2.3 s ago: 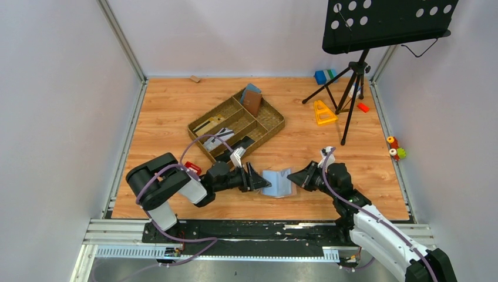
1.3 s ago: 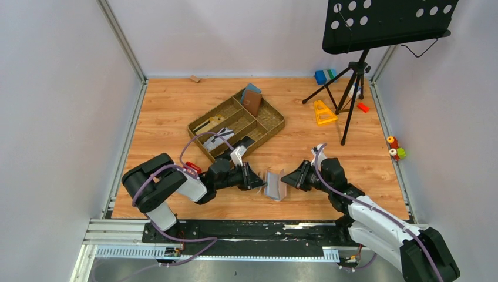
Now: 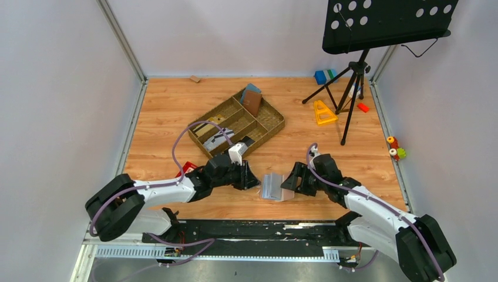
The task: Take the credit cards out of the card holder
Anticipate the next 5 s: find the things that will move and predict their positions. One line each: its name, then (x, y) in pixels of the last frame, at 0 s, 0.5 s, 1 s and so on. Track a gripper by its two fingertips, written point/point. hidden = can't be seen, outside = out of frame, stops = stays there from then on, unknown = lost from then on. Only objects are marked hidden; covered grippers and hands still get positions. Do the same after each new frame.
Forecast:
robot's left gripper: (258, 182)/(260, 182) (249, 183)/(253, 184) (244, 180)/(249, 182) (241, 182)/(247, 184) (243, 184)/(249, 186) (247, 188)/(258, 191) (257, 183)/(261, 184) (263, 180)/(263, 180) (265, 181)/(271, 184) (267, 186)/(271, 188) (274, 187)/(275, 187)
robot's right gripper: (281, 186)/(294, 190) (272, 182)/(293, 184) (265, 182)/(289, 181) (271, 187)/(294, 184) (285, 190)/(300, 191) (291, 191)/(294, 192) (291, 193)/(292, 193) (278, 191)/(292, 193) (283, 195)/(285, 195) stops

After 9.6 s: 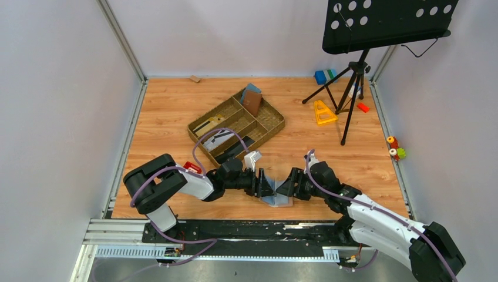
card holder with blue sleeves: (275, 192) (277, 192) (277, 193) (275, 193) (274, 194) (275, 194) (279, 194) (279, 193) (279, 193) (279, 187) (277, 178)
white card with black stripe: hidden hidden hidden hidden (278, 194) (278, 194) (280, 194) (280, 193) (280, 192) (276, 186) (274, 177)
silver printed card: hidden hidden hidden hidden hidden hidden hidden hidden (287, 194) (288, 188) (286, 179)
robot's left gripper: (269, 192)/(277, 194) (269, 193)/(276, 195) (269, 194)/(276, 196) (269, 194)/(277, 197) (268, 193)/(277, 196) (270, 192)/(279, 195) (274, 191)/(279, 193) (269, 192)/(277, 195) (273, 194)/(274, 194) (268, 187)/(268, 187) (265, 177)/(265, 177)
robot's right gripper: (276, 191)/(287, 193) (274, 188)/(287, 192) (272, 186)/(286, 191) (274, 188)/(285, 191) (279, 187)/(285, 189) (279, 187)/(284, 190) (280, 188)/(286, 191) (285, 187)/(290, 190) (290, 188)/(294, 190) (299, 181)/(303, 182) (283, 181)/(286, 181)

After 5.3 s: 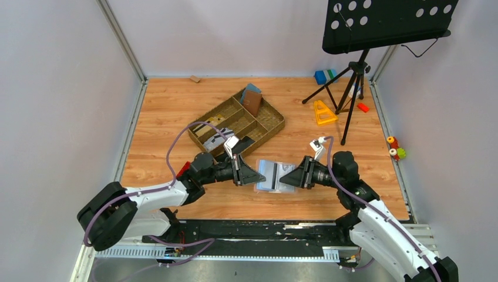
card holder with blue sleeves: (275, 177) (276, 175) (277, 174) (272, 170) (239, 155) (193, 140) (175, 137) (179, 136) (182, 138) (207, 147) (236, 157)
white card with black stripe: (272, 176) (274, 175) (276, 174) (277, 172) (274, 162) (247, 140) (223, 132) (214, 128) (215, 141) (217, 140) (219, 138)
silver printed card: (286, 178) (287, 176) (288, 175) (284, 171) (247, 152) (198, 137) (178, 135) (182, 135) (185, 136) (213, 145) (244, 154)
robot's left gripper: (265, 178)/(265, 178) (267, 175)/(267, 175) (267, 175)/(266, 175) (261, 171)/(261, 171) (231, 161)/(231, 161) (183, 148)/(183, 148) (171, 147)/(171, 147) (173, 147)/(173, 147) (175, 147)/(175, 147) (192, 152)/(192, 152) (229, 163)/(229, 163)
robot's right gripper: (280, 179)/(283, 179) (278, 174)/(279, 174) (279, 174)/(279, 174) (282, 173)/(282, 173) (282, 162)/(282, 163) (248, 137)/(248, 137) (226, 132)/(226, 133) (218, 127)/(218, 127) (215, 125)/(223, 131) (226, 131)/(239, 130) (255, 159)/(263, 152)

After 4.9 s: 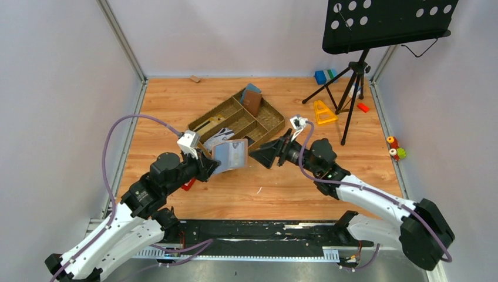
card holder with blue sleeves: (230, 156) (253, 159) (258, 160) (262, 161) (263, 162) (258, 165) stops
silver printed card: (237, 153) (264, 157) (269, 159) (272, 160) (274, 161) (267, 163) stops
robot's left gripper: (220, 161)/(220, 161) (242, 163)/(242, 163) (247, 163)/(247, 164) (233, 156)/(241, 159) (246, 168)/(249, 169) (256, 171)/(259, 174) (255, 171)/(257, 173) (255, 171)/(257, 171) (257, 170)/(259, 170) stops
robot's right gripper: (250, 153)/(260, 146) (265, 166)/(275, 160) (272, 167)/(275, 164) (274, 170)/(275, 170) (277, 170)/(278, 170) (271, 171)/(271, 171) (266, 175)/(266, 175) stops

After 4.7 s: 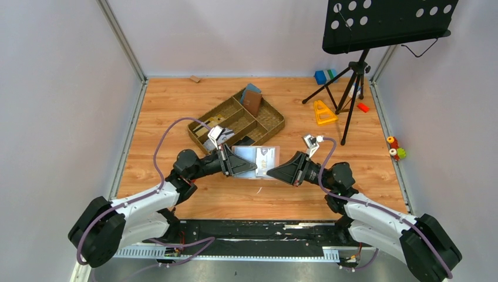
card holder with blue sleeves: (256, 162) (258, 167) (261, 171) (261, 171) (263, 171) (264, 172) (263, 173) (263, 173) (265, 171) (275, 167) (282, 169)
silver printed card: (265, 162) (266, 167) (267, 171) (268, 170) (270, 170) (270, 171) (269, 172) (268, 172) (265, 171) (256, 170) (235, 147)
robot's left gripper: (257, 166)/(257, 166) (258, 170)/(258, 170) (259, 174)/(259, 174) (260, 177)/(260, 177) (263, 179)/(263, 179) (261, 180)/(261, 180) (257, 181)/(259, 181) (260, 182)/(261, 182) (261, 180)/(261, 180) (252, 180)/(252, 180) (232, 155)/(232, 155)
robot's right gripper: (267, 172)/(266, 172) (265, 175)/(265, 174) (266, 179)/(267, 179) (270, 177)/(270, 177) (268, 179)/(269, 178) (272, 176)/(273, 175) (274, 175)/(274, 175) (272, 176)/(272, 176) (274, 174)/(274, 174) (284, 170)/(284, 170) (289, 174)/(290, 174)

